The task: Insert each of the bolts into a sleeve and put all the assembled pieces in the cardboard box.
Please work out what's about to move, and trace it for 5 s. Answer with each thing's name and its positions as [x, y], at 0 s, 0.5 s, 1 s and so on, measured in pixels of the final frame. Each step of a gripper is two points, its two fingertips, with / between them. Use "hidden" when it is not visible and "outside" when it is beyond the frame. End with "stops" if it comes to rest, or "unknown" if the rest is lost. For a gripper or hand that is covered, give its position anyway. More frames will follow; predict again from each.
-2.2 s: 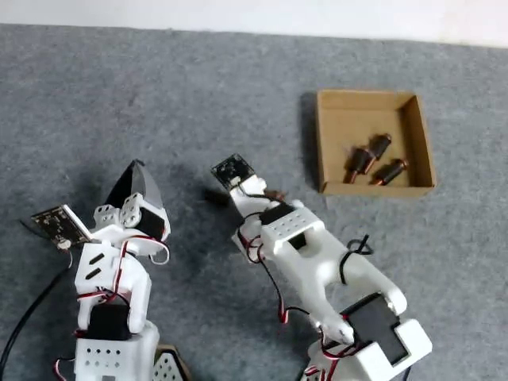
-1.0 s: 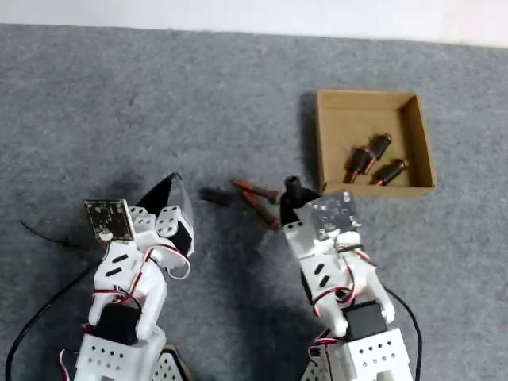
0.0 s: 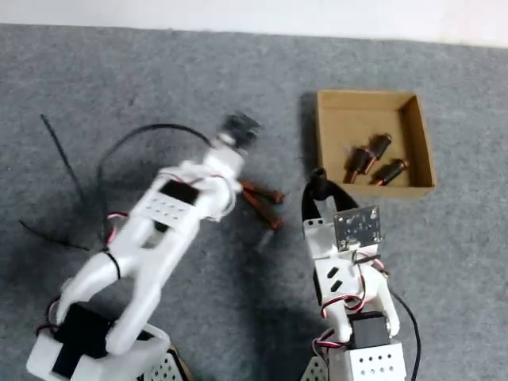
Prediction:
black sleeve: [319, 184] hidden [322, 183] [322, 184] [321, 184] [320, 183] [316, 182] [305, 174] [288, 171] [275, 183] [285, 214]
copper bolt: [259, 190] hidden hidden hidden hidden hidden hidden [203, 164] [190, 159] [172, 152] [175, 156]
left gripper: [222, 176]/[231, 182] [247, 188]/[255, 200] [258, 185]/[259, 203] [260, 186]/[259, 199] [255, 184]/[256, 195] [249, 181]/[253, 190] [227, 168]/[234, 175] [205, 158]/[217, 163] [181, 151]/[195, 152] [156, 147]/[173, 142] [161, 152]/[177, 147]
right gripper: [310, 187]/[328, 183] [310, 187]/[328, 183] [312, 187]/[331, 184] [313, 187]/[331, 184] [312, 187]/[331, 183] [311, 186]/[330, 182] [307, 186]/[325, 181] [297, 178]/[316, 173] [281, 176]/[300, 170] [268, 188]/[286, 180] [283, 223]/[301, 214]

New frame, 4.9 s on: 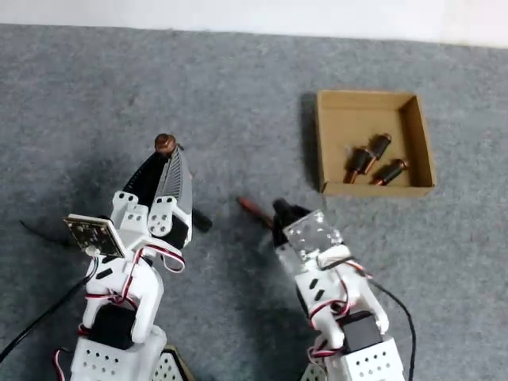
black sleeve: [285, 214] hidden hidden hidden hidden hidden hidden hidden [310, 218] [301, 187] [294, 181]
copper bolt: [175, 156] [175, 157] [175, 158] [175, 158] [175, 158] [175, 158] [175, 158] [175, 158] [187, 163] [198, 161] [217, 167]
left gripper: [161, 152]/[177, 147] [162, 152]/[178, 148] [162, 153]/[179, 148] [162, 153]/[179, 148] [162, 153]/[179, 148] [162, 153]/[179, 148] [162, 153]/[179, 148] [163, 154]/[179, 150] [179, 159]/[194, 162] [190, 158]/[207, 162] [204, 162]/[223, 164]
right gripper: [277, 217]/[295, 209] [306, 244]/[323, 235] [335, 270]/[351, 262] [323, 270]/[340, 263] [308, 265]/[326, 260] [308, 272]/[325, 264] [308, 279]/[325, 268] [309, 270]/[325, 261] [302, 225]/[320, 220] [291, 192]/[310, 187] [285, 185]/[304, 179]

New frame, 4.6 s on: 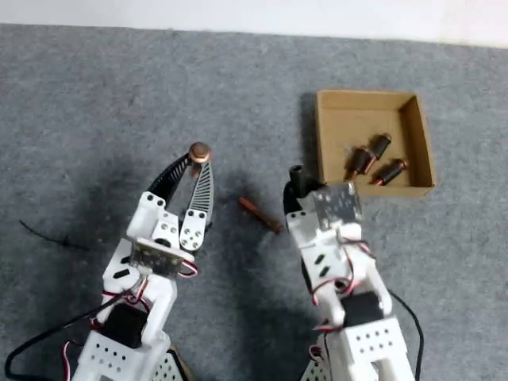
black sleeve: [298, 182] [293, 181] [272, 188] [251, 199] [253, 198] [256, 196] [253, 197] [252, 199] [252, 199] [252, 199] [247, 199]
copper bolt: [198, 159] [222, 170] [224, 169] [219, 164] [231, 171] [229, 170] [225, 168] [227, 170] [227, 171] [226, 171] [219, 169]
left gripper: [190, 156]/[206, 161] [208, 164]/[227, 165] [207, 163]/[226, 160] [200, 160]/[220, 154] [211, 165]/[231, 160] [208, 164]/[228, 159] [205, 162]/[225, 157] [207, 164]/[226, 159] [207, 165]/[226, 160] [206, 164]/[225, 160] [201, 161]/[219, 157]
right gripper: [289, 187]/[308, 181] [283, 184]/[303, 179] [262, 192]/[282, 184] [241, 202]/[259, 191] [242, 202]/[261, 190] [245, 200]/[264, 188] [243, 201]/[262, 190] [242, 202]/[261, 191] [242, 202]/[261, 191] [242, 202]/[261, 191] [237, 203]/[255, 191]

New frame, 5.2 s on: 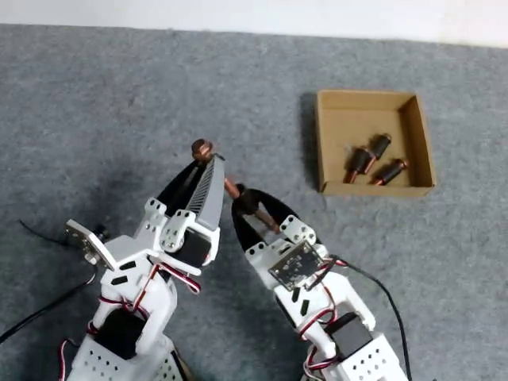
black sleeve: [245, 199] [241, 202] [239, 202] [241, 203] [244, 203] [249, 203] [254, 201] [267, 194] [289, 186] [307, 172] [326, 144]
copper bolt: [217, 168] [216, 169] [217, 167] [218, 169] [228, 179] [244, 196] [256, 204] [269, 198] [290, 189] [307, 175] [326, 148]
left gripper: [198, 160]/[217, 156] [200, 160]/[217, 156] [202, 160]/[219, 156] [204, 162]/[220, 158] [206, 166]/[230, 165] [209, 171]/[244, 175] [194, 169]/[232, 169] [167, 160]/[187, 155] [177, 165]/[182, 166] [196, 175]/[200, 176] [194, 174]/[198, 176]
right gripper: [235, 203]/[253, 190] [231, 206]/[248, 193] [229, 207]/[246, 194] [230, 208]/[248, 195] [234, 207]/[252, 195] [238, 206]/[256, 194] [243, 204]/[261, 192] [256, 198]/[275, 186] [278, 188]/[297, 179] [297, 174]/[316, 169] [316, 151]/[335, 148]

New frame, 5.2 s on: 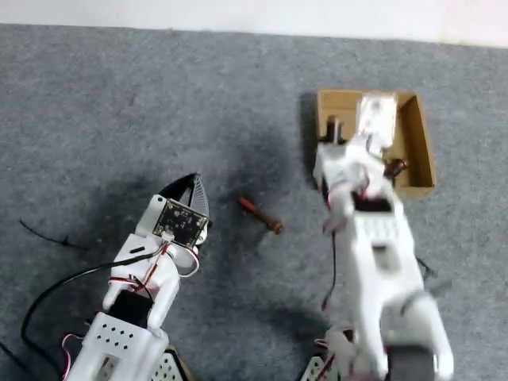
black sleeve: [333, 133] [355, 142] hidden hidden [348, 148] stops
copper bolt: [333, 137] [355, 145] hidden hidden [347, 156] stops
left gripper: [194, 174]/[198, 175] [194, 174]/[198, 175] [194, 174]/[198, 175] [178, 171]/[183, 173] [149, 166]/[154, 167] [132, 163]/[136, 163] [127, 162]/[131, 163] [127, 162]/[131, 163] [127, 162]/[131, 163] [142, 163]/[146, 164] [166, 165]/[171, 166]
right gripper: [324, 141]/[343, 140] [343, 149]/[369, 151] [328, 151]/[364, 153] [272, 178]/[301, 171] [205, 216]/[229, 202] [187, 226]/[209, 208] [193, 219]/[214, 203] [206, 206]/[224, 193] [219, 193]/[235, 183] [253, 195]/[271, 187] [302, 207]/[324, 202]

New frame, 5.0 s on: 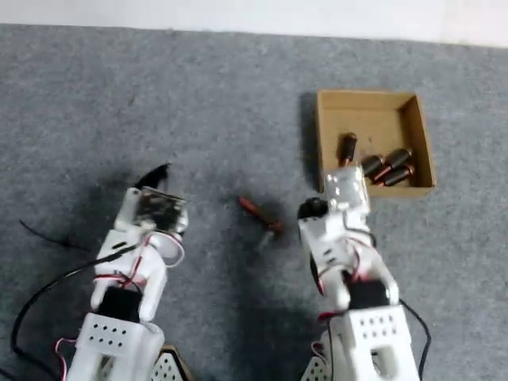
black sleeve: [315, 208] [336, 222] [341, 225] [341, 225] [341, 225] [341, 221] [342, 216] [344, 205] [328, 199] [285, 204] [247, 210]
copper bolt: [261, 215] [261, 215] hidden hidden hidden hidden hidden hidden [180, 141] [173, 144] [165, 148]
left gripper: [166, 165]/[171, 166] [222, 183]/[229, 193] [254, 199]/[257, 216] [263, 207]/[262, 223] [266, 211]/[263, 221] [258, 197]/[257, 207] [249, 182]/[252, 192] [239, 159]/[247, 167] [185, 143]/[198, 146] [160, 143]/[177, 140] [148, 146]/[168, 139]
right gripper: [302, 207]/[324, 202] [326, 218]/[344, 215] [330, 221]/[348, 217] [330, 221]/[348, 217] [330, 221]/[348, 217] [331, 216]/[350, 213] [332, 211]/[351, 208] [334, 199]/[354, 196] [318, 192]/[337, 189] [275, 198]/[294, 191] [236, 206]/[255, 195]

